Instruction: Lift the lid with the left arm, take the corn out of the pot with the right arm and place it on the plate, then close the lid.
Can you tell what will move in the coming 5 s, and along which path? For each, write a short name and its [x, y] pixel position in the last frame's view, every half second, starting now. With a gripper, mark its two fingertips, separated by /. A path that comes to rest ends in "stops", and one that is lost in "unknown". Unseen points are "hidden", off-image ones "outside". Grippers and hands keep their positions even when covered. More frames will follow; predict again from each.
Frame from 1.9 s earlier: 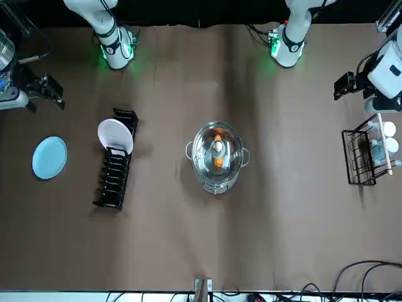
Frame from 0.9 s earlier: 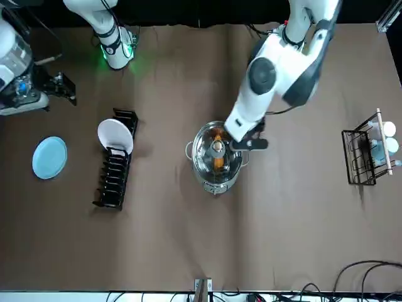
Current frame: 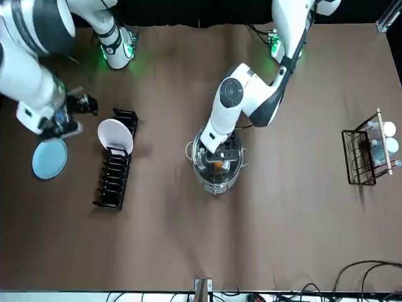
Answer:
glass pot lid: [217, 152] [217, 152] [217, 152] [217, 152] [217, 152] [219, 151] [222, 151] [232, 152] [272, 161] [306, 168] [315, 171]
left gripper: [97, 116]/[94, 111] [111, 121]/[106, 117] [124, 127]/[119, 123] [140, 136]/[134, 133] [148, 136]/[142, 133] [152, 137]/[146, 135] [156, 140]/[149, 137] [164, 142]/[157, 139] [191, 142]/[183, 140] [214, 146]/[206, 145] [224, 147]/[212, 147]
right gripper: [214, 150]/[217, 142] [214, 150]/[218, 142] [215, 150]/[218, 142] [215, 150]/[219, 143] [216, 149]/[219, 143] [218, 148]/[220, 142] [220, 146]/[223, 140] [229, 146]/[232, 140] [267, 156]/[269, 150] [302, 166]/[303, 160] [311, 169]/[312, 162]

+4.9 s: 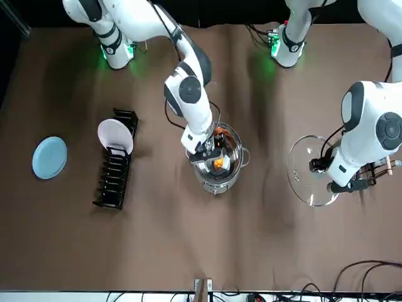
glass pot lid: [315, 171] [313, 171] [313, 171] [313, 171] [313, 171] [308, 170] [303, 170] [286, 164] [241, 147] [228, 153] [219, 150]
orange corn cob: [218, 152] [218, 152] [218, 152] [218, 152] [219, 152] [203, 144] [188, 136] [151, 135] [71, 147] [26, 152] [30, 158]
left gripper: [223, 146]/[212, 146] [226, 149]/[212, 149] [225, 150]/[212, 150] [225, 150]/[214, 150] [224, 150]/[215, 150] [209, 140]/[198, 140] [195, 130]/[182, 131] [158, 129]/[145, 129] [77, 144]/[65, 143] [32, 151]/[19, 149] [36, 158]/[24, 156]
right gripper: [312, 169]/[312, 162] [310, 169]/[310, 162] [310, 169]/[310, 162] [310, 169]/[310, 162] [310, 169]/[310, 162] [304, 168]/[305, 161] [299, 167]/[300, 160] [282, 160]/[283, 154] [239, 142]/[241, 135] [226, 148]/[229, 142] [217, 145]/[220, 139]

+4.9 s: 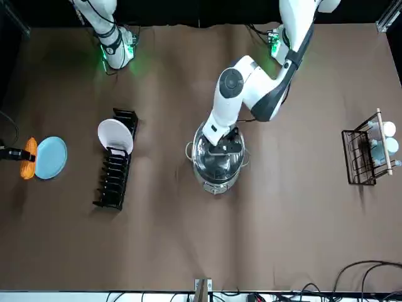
orange corn cob: [29, 159] [38, 154] [48, 155] stops
left gripper: [35, 159]/[23, 157] [43, 154]/[32, 153] [53, 154]/[42, 153] [54, 155]/[43, 153] [56, 154]/[43, 152] [60, 152]/[45, 151] [63, 145]/[47, 144] [51, 105]/[43, 100] [49, 84]/[44, 78] [52, 82]/[47, 76] [52, 82]/[47, 76]
right gripper: [217, 144]/[220, 138] [217, 148]/[219, 143] [216, 149]/[219, 143] [216, 149]/[219, 143] [216, 149]/[219, 143] [215, 149]/[219, 142] [220, 149]/[224, 140] [256, 144]/[257, 134] [307, 128]/[307, 120] [336, 125]/[336, 118] [344, 121]/[344, 114]

